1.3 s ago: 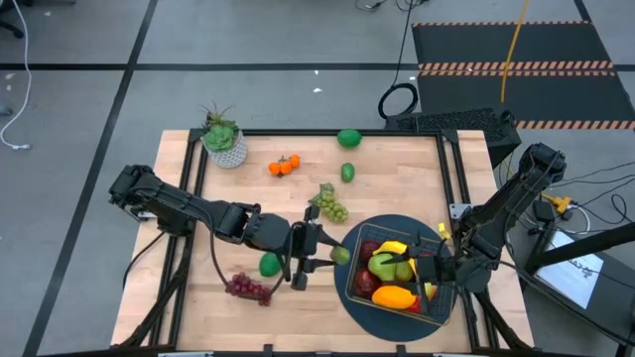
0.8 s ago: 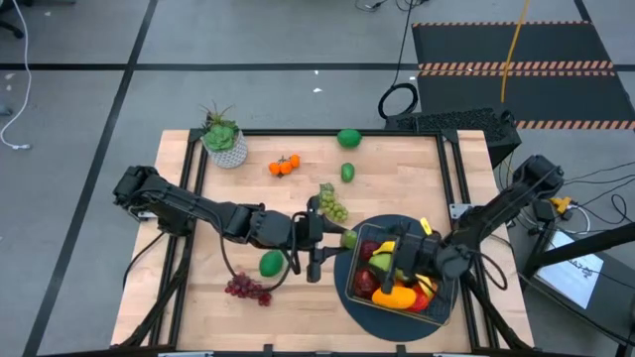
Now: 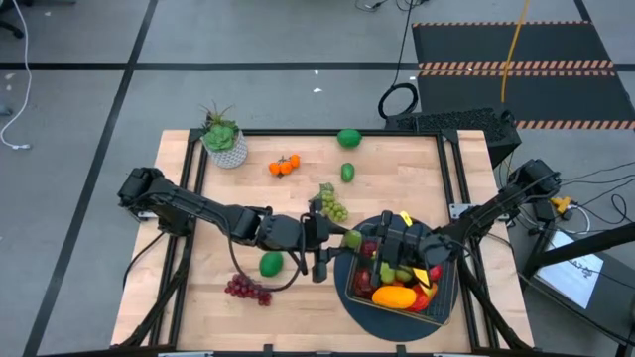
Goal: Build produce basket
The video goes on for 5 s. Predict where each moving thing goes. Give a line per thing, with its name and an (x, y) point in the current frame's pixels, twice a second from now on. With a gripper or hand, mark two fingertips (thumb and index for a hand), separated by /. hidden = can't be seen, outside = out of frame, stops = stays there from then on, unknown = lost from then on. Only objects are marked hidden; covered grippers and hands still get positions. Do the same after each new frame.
green cucumber: (351, 242) (369, 256) (387, 271) (401, 282) (398, 280) (390, 283) (383, 281) stops
robot's left gripper: (353, 235)/(354, 250) (348, 232)/(350, 261) (340, 237)/(342, 261) (336, 245)/(338, 268) (337, 243)/(339, 266) (332, 247)/(335, 270) (310, 252)/(315, 273) (288, 255)/(297, 279) (269, 257)/(285, 279) (261, 254)/(283, 269) (259, 260)/(281, 271)
robot's right gripper: (343, 248)/(347, 233) (350, 260)/(351, 247) (375, 282)/(374, 272) (416, 300)/(414, 291) (413, 291)/(409, 278) (408, 298)/(403, 284) (408, 294)/(404, 279) (400, 270)/(399, 253) stops

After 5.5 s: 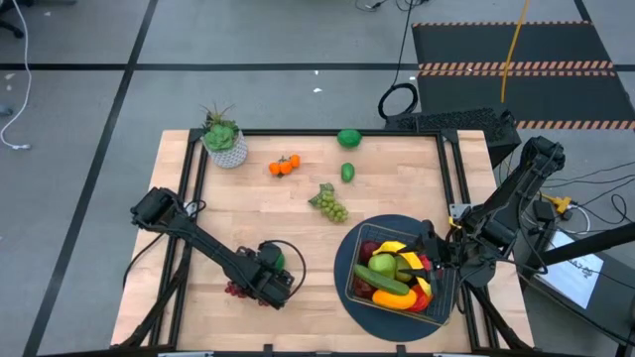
green avocado: (273, 262) (274, 262) (291, 255) (316, 245) (328, 242) (331, 239) (333, 234) (334, 238) (336, 248) (340, 261) (340, 261)
robot's left gripper: (260, 259)/(281, 272) (264, 260)/(279, 270) (282, 250)/(296, 266) (313, 233)/(322, 257) (328, 229)/(329, 254) (335, 225)/(329, 242) (334, 219)/(332, 242) (329, 219)/(337, 244) (334, 237)/(337, 262) (339, 251)/(340, 276) (338, 253)/(339, 277)
robot's right gripper: (399, 270)/(397, 253) (399, 270)/(397, 253) (399, 270)/(397, 253) (399, 271)/(397, 254) (399, 271)/(397, 254) (396, 268)/(395, 250) (391, 262)/(389, 244) (385, 254)/(385, 236) (375, 268)/(375, 242) (361, 283)/(359, 258) (348, 280)/(345, 255)

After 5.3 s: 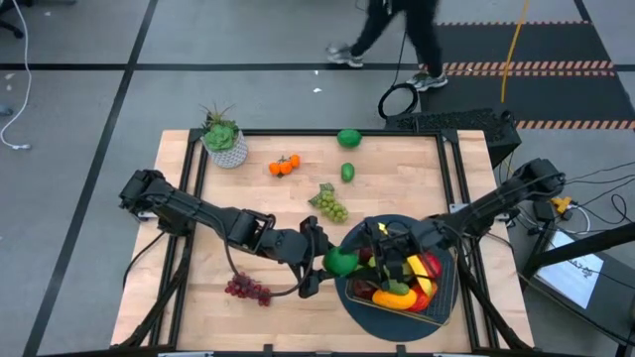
green avocado: (340, 262) (343, 265) (375, 263) (406, 262) (434, 263) (439, 261) stops
robot's left gripper: (339, 249)/(340, 273) (342, 248)/(345, 273) (340, 232)/(345, 264) (334, 229)/(341, 261) (331, 229)/(339, 259) (332, 212)/(343, 240) (332, 193)/(344, 219) (325, 183)/(338, 208) (311, 181)/(325, 205) (306, 189)/(319, 214) (304, 188)/(318, 213)
robot's right gripper: (346, 278)/(340, 254) (344, 279)/(337, 258) (355, 293)/(348, 269) (404, 280)/(397, 258) (428, 271)/(425, 251) (436, 275)/(431, 253) (407, 230)/(411, 204) (365, 196)/(370, 173) (345, 154)/(353, 136) (342, 141)/(342, 121) (348, 130)/(349, 111)

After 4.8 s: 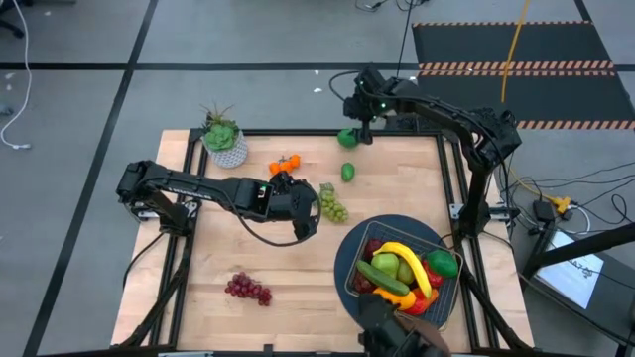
green avocado: (349, 138) (349, 138) (349, 138) (349, 138) (349, 138) (356, 141) (362, 143) (364, 145) (365, 147) (369, 152) (384, 184)
human hand: (391, 329)/(394, 311) (387, 329)/(393, 311) (383, 329)/(391, 311) (373, 337)/(383, 317) (363, 344)/(375, 322) (370, 341)/(382, 321) (376, 339)/(387, 320) outside outside outside outside
robot's right gripper: (347, 134)/(348, 114) (350, 133)/(352, 116) (352, 138)/(353, 121) (345, 141)/(350, 122) (337, 142)/(343, 124) (342, 142)/(350, 125) (349, 148)/(357, 130) (353, 150)/(362, 133) (356, 153)/(363, 137) (361, 158)/(370, 142) (374, 192)/(382, 175)

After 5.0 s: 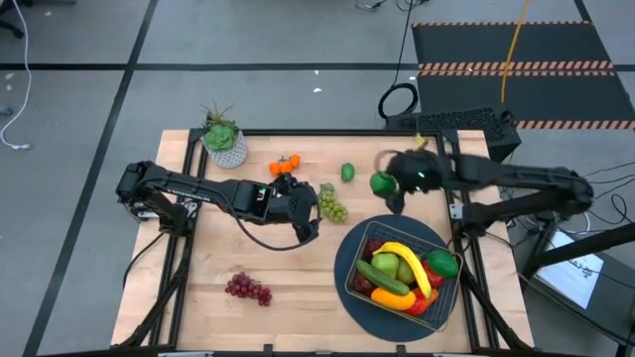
green avocado: (384, 184) (377, 208) (378, 210) (380, 213) (382, 215) (385, 218) (384, 219) (380, 216) (380, 223) (380, 232) (377, 240)
robot's left gripper: (310, 192)/(322, 218) (313, 194)/(327, 219) (321, 203)/(334, 230) stops
robot's right gripper: (374, 192)/(382, 175) (373, 218)/(373, 199) (377, 227)/(374, 201) (378, 224)/(374, 198) (382, 217)/(375, 200) (387, 228)/(376, 207) (385, 231)/(377, 205) (378, 230)/(374, 204) (377, 229)/(373, 209) (380, 242)/(378, 223) (376, 251)/(374, 226)

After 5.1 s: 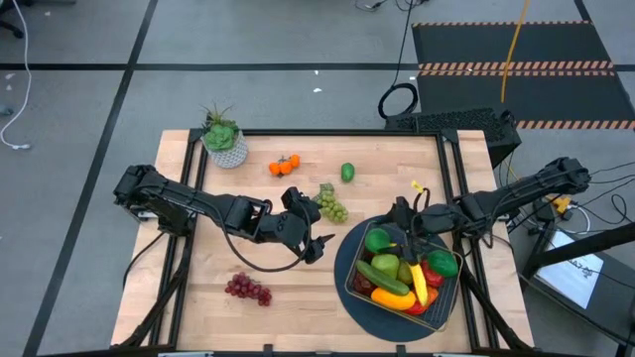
robot's left gripper: (323, 207)/(335, 235) (323, 189)/(337, 214) (321, 172)/(338, 195) (335, 158)/(353, 175) (339, 154)/(359, 167) (338, 148)/(359, 160) (336, 150)/(358, 160) (334, 149)/(355, 160) (330, 140)/(350, 152) (335, 146)/(356, 157) (339, 154)/(359, 166)
robot's right gripper: (377, 250)/(375, 224) (385, 243)/(381, 216) (387, 231)/(384, 203) (397, 212)/(397, 184) (396, 212)/(396, 184) (393, 212)/(394, 185) stops

